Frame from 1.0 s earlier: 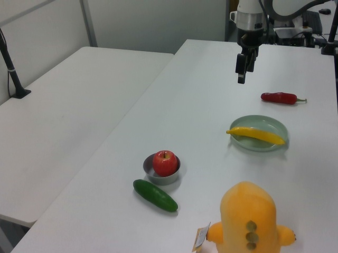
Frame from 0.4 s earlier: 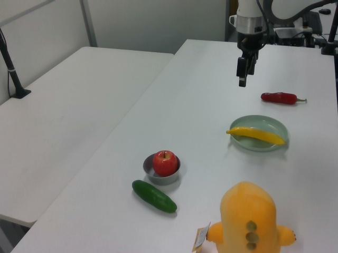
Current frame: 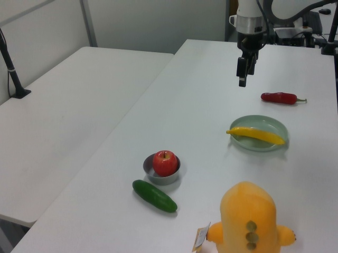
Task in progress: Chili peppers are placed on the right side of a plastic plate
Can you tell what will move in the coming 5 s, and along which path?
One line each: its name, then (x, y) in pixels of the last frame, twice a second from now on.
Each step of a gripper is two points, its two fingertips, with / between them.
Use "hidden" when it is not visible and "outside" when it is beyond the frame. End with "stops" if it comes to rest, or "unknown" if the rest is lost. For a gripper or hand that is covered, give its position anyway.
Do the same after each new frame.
red chili pepper: (281, 98) (281, 98) (281, 98) (281, 98) (281, 98) (281, 98) (281, 98) (281, 98) (280, 99) (274, 104) (269, 107)
gripper: (251, 75)/(243, 87) (251, 76)/(243, 87) (255, 85)/(249, 97) (266, 76)/(260, 90) (282, 75)/(280, 89) (282, 81)/(278, 94) (279, 89)/(275, 102) (279, 96)/(277, 103) (277, 99)/(276, 103) (271, 104)/(270, 109) (266, 107)/(264, 112)

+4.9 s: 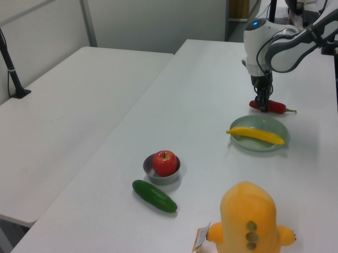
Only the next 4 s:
gripper: (267, 107)/(265, 111) (264, 108)/(261, 114) (263, 102)/(255, 115) (249, 87)/(239, 99) (249, 74)/(239, 86) (253, 72)/(243, 83) stops

